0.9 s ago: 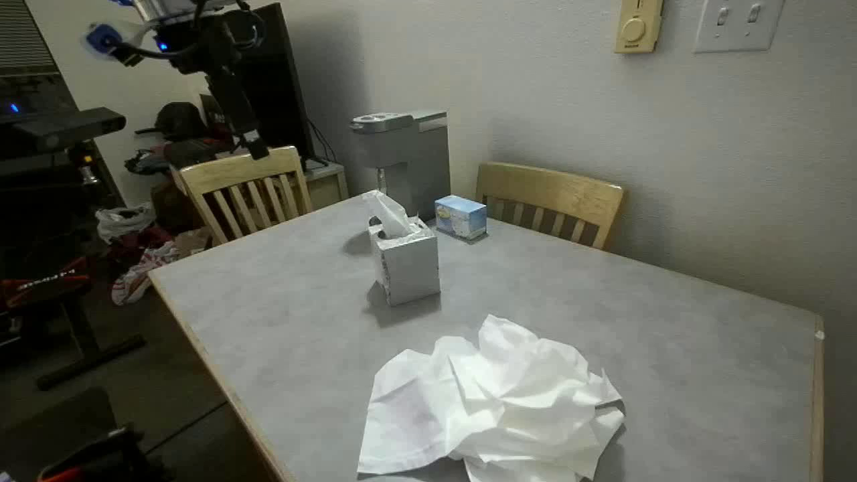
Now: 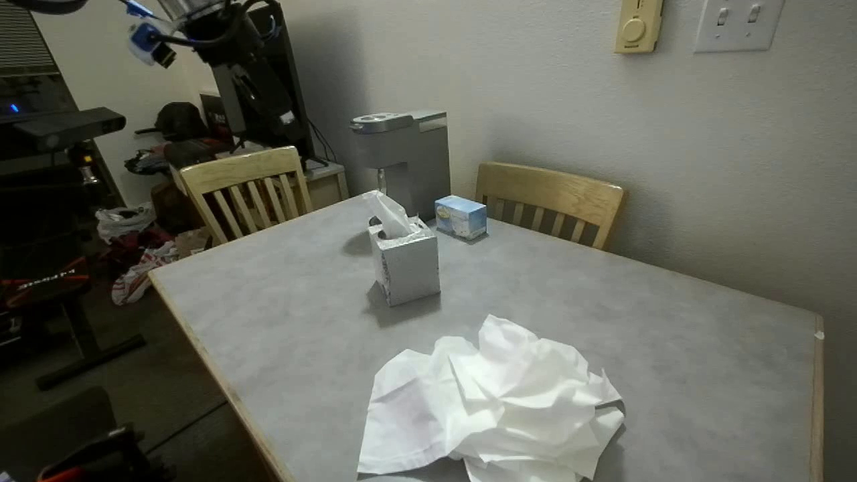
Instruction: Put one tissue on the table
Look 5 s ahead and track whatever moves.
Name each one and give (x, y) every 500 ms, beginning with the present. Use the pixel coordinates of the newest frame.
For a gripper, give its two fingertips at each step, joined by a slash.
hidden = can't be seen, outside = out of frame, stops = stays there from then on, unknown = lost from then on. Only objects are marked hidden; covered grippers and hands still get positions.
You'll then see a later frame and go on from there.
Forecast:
gripper: (300, 134)/(284, 130) (354, 124)/(332, 125) (387, 137)/(364, 142) (398, 147)/(376, 152) (396, 159)/(375, 162) (414, 201)/(394, 199) (422, 191)/(402, 187) (409, 181)/(390, 176) (393, 195)/(378, 191) (380, 198)/(367, 192) (380, 211)/(369, 204)

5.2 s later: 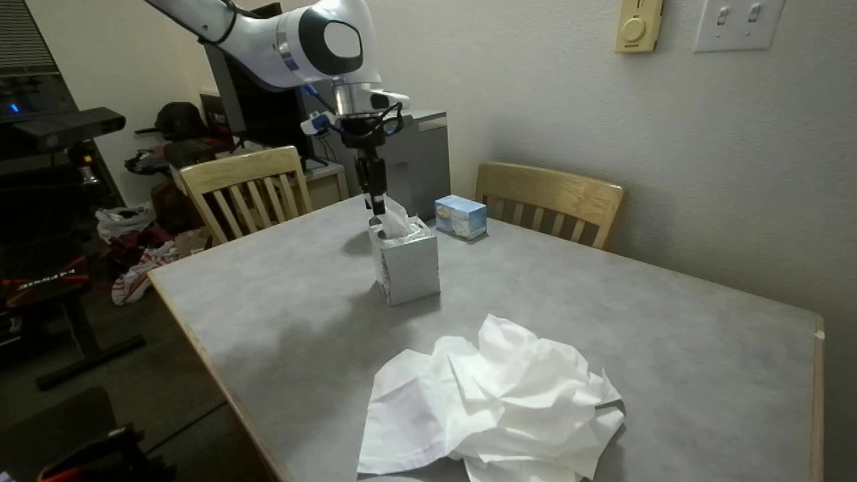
white tissue: (395, 218) (395, 216) (399, 206) (409, 187) (427, 178) (467, 212) (506, 247) (530, 282) (537, 318) (543, 351) (548, 359)
gripper: (380, 213)/(372, 207) (380, 208)/(379, 207) (395, 191)/(395, 191) (411, 151)/(411, 151) (426, 92)/(426, 92) (459, 85)/(459, 85) (503, 130)/(503, 131) (503, 238)/(502, 238) (457, 268)/(456, 268) (503, 341)/(502, 340) (523, 385)/(510, 364)

